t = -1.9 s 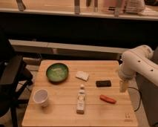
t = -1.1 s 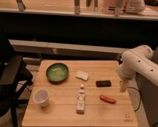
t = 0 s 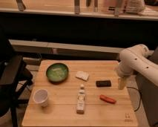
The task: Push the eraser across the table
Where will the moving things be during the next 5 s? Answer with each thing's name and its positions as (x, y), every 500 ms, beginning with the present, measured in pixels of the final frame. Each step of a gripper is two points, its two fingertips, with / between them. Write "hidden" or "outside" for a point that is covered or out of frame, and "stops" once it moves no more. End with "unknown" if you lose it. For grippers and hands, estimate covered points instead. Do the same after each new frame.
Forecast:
robot's right gripper: (119, 90)/(115, 73) (118, 88)/(114, 72) (116, 87)/(112, 72) (115, 88)/(111, 72) (115, 88)/(111, 72) (114, 88)/(111, 73) (114, 88)/(111, 73) (112, 84)/(111, 78) (112, 82)/(112, 81) (112, 83)/(111, 82) (109, 82)/(109, 81)

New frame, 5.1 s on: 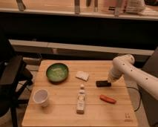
robot's right gripper: (109, 82)/(109, 81) (108, 83)/(108, 82) (107, 83)/(107, 82) (106, 83)/(106, 82) (106, 83)/(106, 82) (106, 83)/(106, 82) (106, 83)/(105, 82) (105, 83)/(105, 82) (105, 83)/(105, 82) stops

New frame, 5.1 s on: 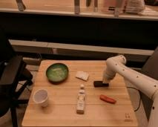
black eraser: (101, 84) (101, 84) (100, 84) (100, 84) (99, 84) (99, 84) (99, 84) (98, 84) stops
robot's right gripper: (104, 83)/(104, 82) (103, 83)/(103, 82) (103, 83)/(103, 82) (102, 84)/(102, 83) (102, 84)/(102, 83) (102, 83)/(102, 83) (102, 83)/(101, 83) (101, 83)/(101, 83) stops

